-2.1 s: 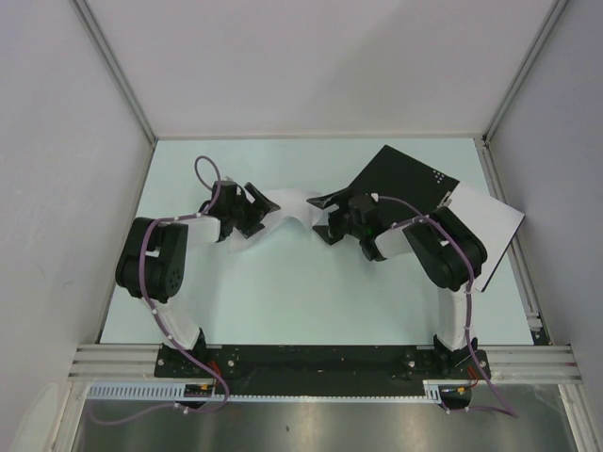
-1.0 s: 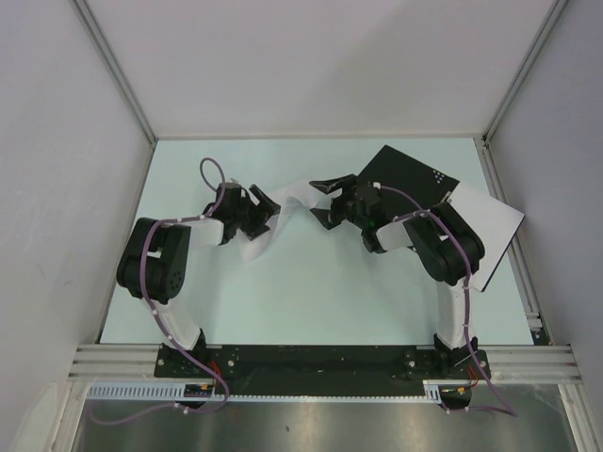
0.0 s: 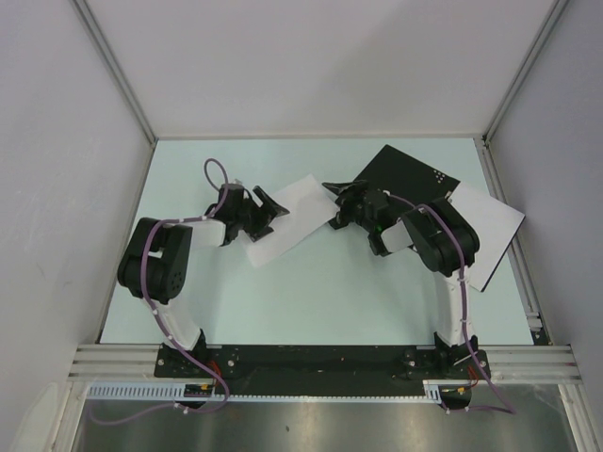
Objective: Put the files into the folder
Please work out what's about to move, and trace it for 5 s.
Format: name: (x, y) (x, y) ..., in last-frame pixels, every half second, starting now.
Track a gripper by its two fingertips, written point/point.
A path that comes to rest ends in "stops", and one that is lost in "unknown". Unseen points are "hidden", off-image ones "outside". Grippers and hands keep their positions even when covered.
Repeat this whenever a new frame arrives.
white printed paper sheet: (285, 218) (287, 221) (300, 232) hidden hidden hidden (263, 236) (261, 239) (259, 242) (254, 245) (248, 248)
robot's left gripper: (272, 229)/(287, 212) (269, 226)/(291, 216) (291, 218)/(321, 232) (300, 215)/(300, 215) (281, 213)/(300, 219) (254, 215)/(266, 210) (254, 229)/(265, 221) (254, 232)/(264, 223) (254, 234)/(264, 224) (254, 238)/(264, 228) (255, 239)/(265, 230)
robot's right gripper: (324, 184)/(321, 207) (322, 199)/(323, 199) (325, 187)/(325, 187) (343, 169)/(362, 181) (360, 190)/(385, 194) (308, 223)/(332, 236) (288, 222)/(314, 224) (287, 236)/(315, 234) (284, 237)/(312, 236) (274, 230)/(297, 238) (263, 223)/(279, 229)

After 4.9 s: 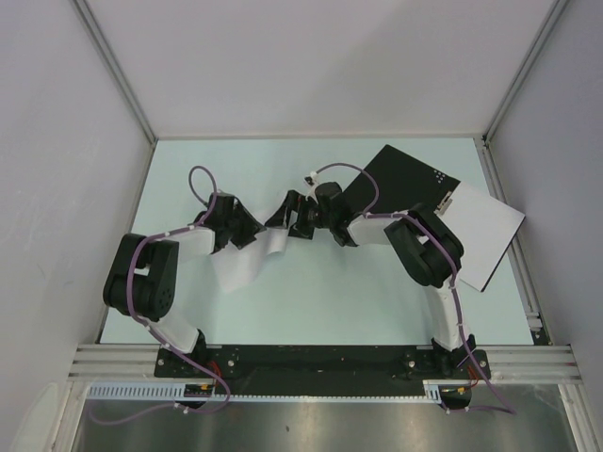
white printed paper sheet: (247, 249) (252, 247) (255, 240) (275, 222) (302, 210) (315, 220) (325, 228) (352, 223) (429, 221) (464, 232) (466, 232)
robot's left gripper: (254, 238)/(264, 229) (253, 240)/(266, 231) (242, 227)/(265, 219) (277, 239)/(303, 254) (294, 223)/(294, 223) (309, 199)/(309, 199) (326, 223)/(326, 223) (333, 207)/(334, 209) (330, 169)/(347, 169) (382, 190)/(397, 189) (378, 194)/(392, 191)
robot's right gripper: (266, 225)/(283, 233) (270, 230)/(285, 234) (285, 226)/(285, 226) (294, 219)/(294, 219) (311, 202)/(328, 217) (363, 209)/(380, 200) (349, 235)/(355, 214) (363, 227)/(363, 227) (438, 217)/(438, 217) (478, 227)/(478, 227) (484, 231)/(484, 231)

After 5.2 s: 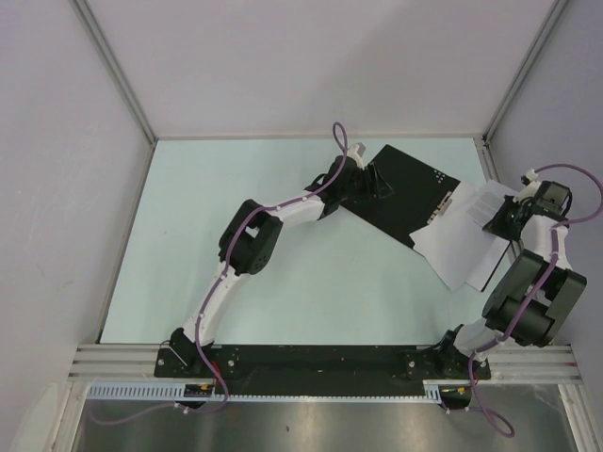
robot's left gripper: (378, 194)/(392, 191) (376, 196)/(391, 193) (377, 197)/(392, 195) (378, 198)/(393, 196) (378, 198)/(393, 196) (378, 198)/(393, 196) (376, 198)/(395, 198) (366, 172)/(382, 173) (404, 208)/(417, 210) stops
robot's right gripper: (484, 227)/(484, 227) (482, 220)/(482, 220) (475, 226)/(475, 226) (475, 223)/(475, 223) (480, 220)/(482, 220) (474, 216)/(487, 218) (505, 205)/(540, 216) (431, 198)/(451, 206) (444, 192)/(461, 205) (447, 183)/(456, 192) (446, 178)/(454, 187)

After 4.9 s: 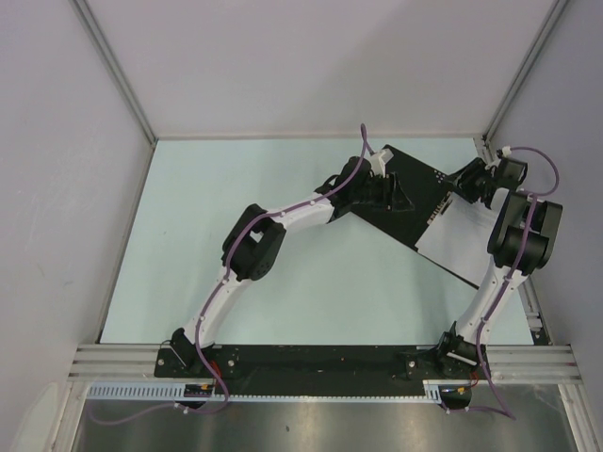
robot's left gripper: (402, 207)/(413, 207) (403, 206)/(414, 206) (402, 206)/(415, 206) (402, 206)/(415, 206) (399, 213)/(413, 213) (395, 216)/(409, 215) stops
robot's right gripper: (446, 178)/(454, 188) (445, 179)/(453, 188) (442, 181)/(448, 189) (439, 175)/(445, 182) (425, 188)/(437, 200) (439, 194)/(445, 207) (437, 203)/(438, 208) (440, 201)/(441, 209) (442, 200)/(443, 208) (441, 199)/(442, 205) (440, 198)/(440, 203)

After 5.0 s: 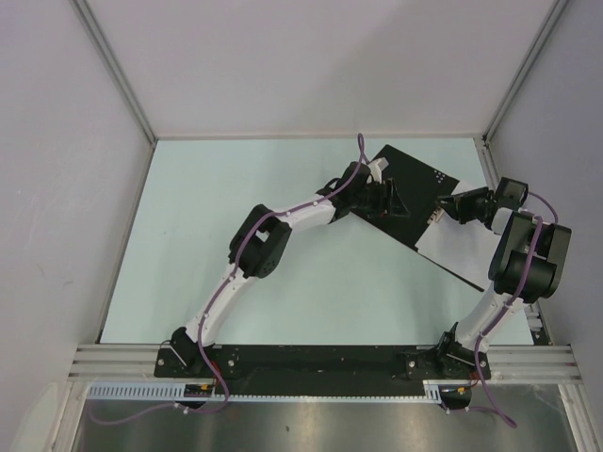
white printed paper sheet: (469, 234) (469, 234) (470, 231) (470, 230) (470, 230) (470, 230) (469, 227) (467, 222) stops
robot's left gripper: (395, 216)/(409, 214) (395, 216)/(409, 215) (397, 216)/(410, 214) (391, 217)/(405, 213) (388, 214)/(401, 209) (389, 215)/(402, 210) (389, 215)/(402, 210) (389, 215)/(402, 211) (381, 211)/(400, 209) (330, 187)/(351, 184) (330, 200)/(349, 197)
robot's right gripper: (440, 197)/(440, 203) (438, 200)/(439, 205) (438, 205)/(438, 205) (435, 215)/(435, 215) (435, 220)/(435, 220) (433, 221)/(433, 221) (429, 217)/(429, 217) (426, 214)/(427, 216) (422, 208)/(433, 220) (403, 194)/(431, 203) (418, 203)/(427, 206)

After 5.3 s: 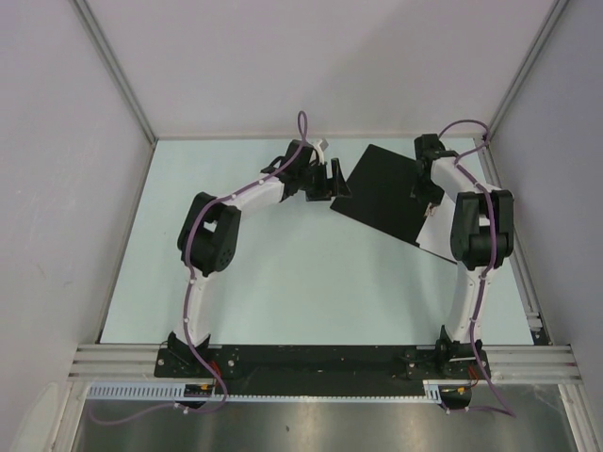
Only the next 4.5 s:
white printed paper sheet: (466, 221) (466, 221) (463, 219) (457, 217) (451, 217) (438, 218) (425, 219) (411, 216) (405, 197) hidden
red folder with black interior: (426, 208) (426, 208) (423, 206) (416, 204) (412, 200) (400, 199) (384, 199) (374, 198) (385, 182) (387, 179)
robot's left gripper: (331, 198)/(350, 195) (332, 197)/(351, 193) (320, 202)/(343, 196) (311, 211)/(331, 199) (325, 207)/(336, 196) (329, 191)/(329, 191) (316, 193)/(316, 193) (312, 195)/(312, 194) (291, 183)/(310, 173) (281, 195)/(300, 186)
robot's right gripper: (423, 202)/(434, 206) (425, 207)/(430, 209) (427, 208)/(427, 208) (418, 203)/(418, 203) (413, 201)/(413, 201) (386, 197)/(409, 206) (328, 233)/(357, 219) (333, 215)/(334, 214) (364, 199)/(364, 199) (372, 210)/(372, 210)

